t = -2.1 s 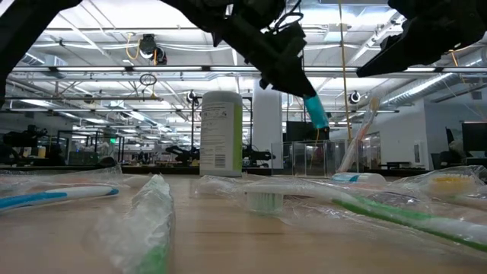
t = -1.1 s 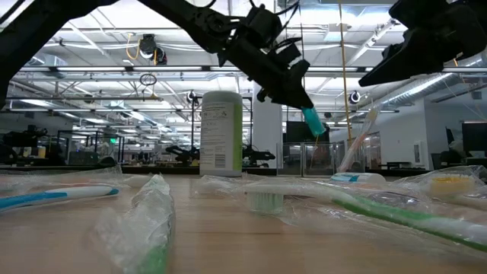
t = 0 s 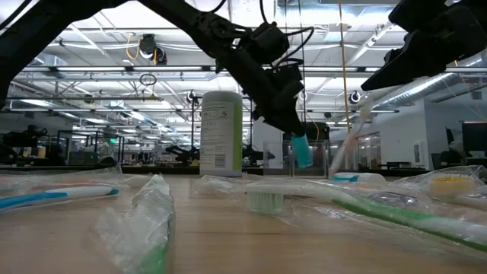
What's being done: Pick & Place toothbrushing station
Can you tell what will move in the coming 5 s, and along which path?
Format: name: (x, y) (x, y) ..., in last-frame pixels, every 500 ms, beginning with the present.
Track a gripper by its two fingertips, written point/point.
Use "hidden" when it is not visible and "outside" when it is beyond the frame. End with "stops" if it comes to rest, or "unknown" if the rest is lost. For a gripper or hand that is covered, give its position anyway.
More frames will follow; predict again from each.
wrapped orange and white toothbrush: (350, 139) (343, 138) stops
robot's left gripper: (298, 136)/(302, 135) (288, 136)/(292, 135) (288, 135)/(295, 133) (263, 66)/(267, 60) (209, 10)/(211, 4) (185, 54)/(187, 48) (181, 56)/(182, 48) (189, 36)/(190, 27) (199, 23)/(200, 14) (208, 21)/(208, 11) (208, 23)/(209, 14)
robot's right gripper: (370, 90)/(364, 94) (370, 91)/(364, 95) (370, 90)/(364, 94) (369, 85)/(363, 90) (370, 68)/(363, 78) (369, 54)/(360, 66) (360, 24)/(351, 38) (360, 24)/(351, 38) (353, 50)/(346, 63) (325, 46)/(318, 63) outside/(465, 90)

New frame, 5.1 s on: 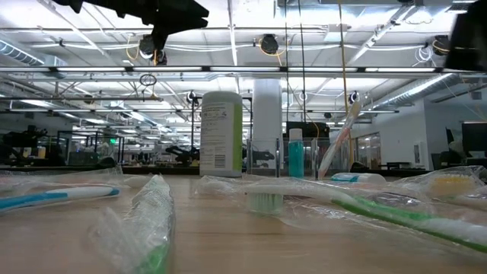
teal bottle with white cap: hidden hidden hidden hidden hidden hidden hidden (419, 71) (305, 76) (299, 114) (296, 133)
robot's right gripper: outside outside outside outside outside outside outside (320, 35)/(320, 38) (284, 70)/(291, 71) (286, 110)/(291, 112) (287, 125)/(292, 127)

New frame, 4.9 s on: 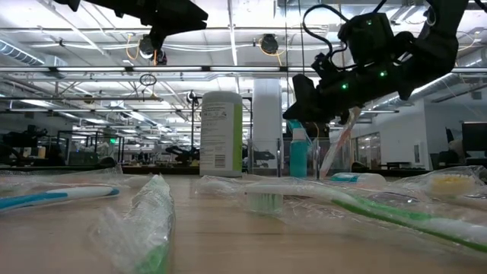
teal bottle with white cap: (296, 131) (297, 141) (297, 152) stops
wrapped orange toothbrush: (99, 183) (99, 183) (99, 183) (99, 183) (99, 183) (99, 183) (100, 183) (150, 142) (236, 67) (268, 27) (288, 72)
robot's left gripper: (207, 25)/(208, 17) (207, 26)/(208, 17) (207, 39)/(208, 31) (215, 62)/(215, 54) (221, 92)/(221, 85) (121, 158)/(120, 156) (118, 191)/(117, 191) (163, 170)/(163, 170) (275, 2)/(275, 1) outside (298, 43)/(299, 42)
robot's right gripper: (286, 123)/(291, 125) (286, 128)/(295, 131) (288, 103)/(298, 106) (320, 98)/(320, 107) (371, 127)/(359, 138) (364, 112)/(351, 126) (363, 110)/(351, 124) (362, 110)/(350, 123) (346, 115)/(340, 124) (343, 108)/(339, 122) (343, 109)/(340, 123)

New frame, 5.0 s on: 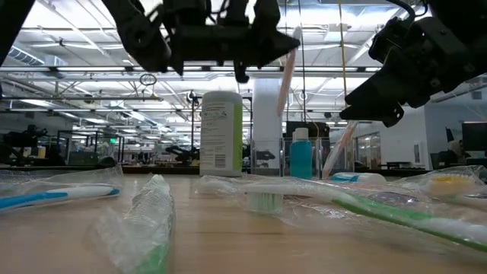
wrapped orange toothbrush: (288, 72) (289, 76) (283, 60) (276, 39) (275, 47) (274, 55) (273, 67) (271, 84) (280, 108) (270, 129) (274, 134)
robot's left gripper: (298, 43)/(299, 42) (295, 46)/(295, 46) (289, 33)/(290, 32) (264, 40)/(264, 40) (259, 47)/(259, 47) (266, 38)/(266, 37) (282, 36)/(282, 36) (279, 56)/(280, 56) (290, 89)/(291, 89) (277, 103)/(281, 103) (250, 69)/(261, 68)
robot's right gripper: (343, 109)/(340, 123) (344, 109)/(340, 123) (344, 109)/(340, 123) (348, 111)/(343, 126) (350, 112)/(344, 127) (343, 108)/(338, 123) (347, 92)/(334, 108) (348, 92)/(334, 108) (348, 92)/(334, 108) (351, 99)/(337, 115) (338, 84)/(327, 100)

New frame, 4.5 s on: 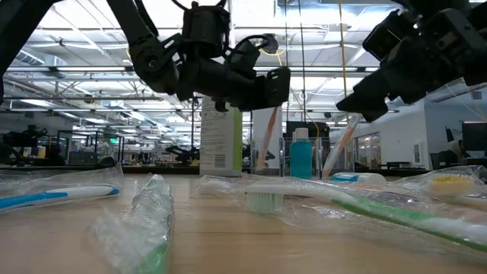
wrapped orange toothbrush: (270, 129) (274, 134) (278, 138) stops
wrapped dark gray toothbrush: hidden hidden hidden hidden hidden hidden (388, 98) (367, 103) (341, 109) (328, 113) (333, 118)
robot's left gripper: (277, 103)/(281, 103) (250, 69)/(261, 68) (231, 53)/(239, 50) (234, 48)/(241, 46) (237, 48)/(244, 45) (236, 50)/(243, 47) (233, 58)/(240, 53) stops
robot's right gripper: (351, 99)/(337, 115) (338, 84)/(327, 100) (347, 100)/(323, 108) (384, 135)/(374, 141) (436, 181)/(448, 189) (438, 209)/(443, 210) (367, 97)/(367, 98) (334, 45)/(334, 45) (319, 68)/(319, 68) (314, 98)/(314, 98) (327, 95)/(327, 95)

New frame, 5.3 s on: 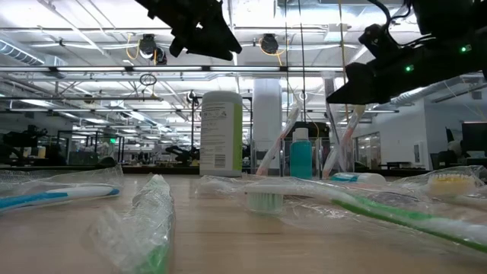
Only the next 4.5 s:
wrapped dark gray toothbrush: (335, 125) (323, 126) (319, 127) stops
robot's left gripper: (234, 58)/(241, 51) (234, 56)/(241, 49) (236, 51)/(243, 43) (241, 45)/(244, 33) (219, 31)/(208, 14) (124, 109)/(109, 98) outside outside outside outside
robot's right gripper: (328, 107)/(331, 107) (331, 83)/(338, 84) (339, 58)/(345, 63) (340, 34)/(336, 47) (343, 52)/(339, 65) stops

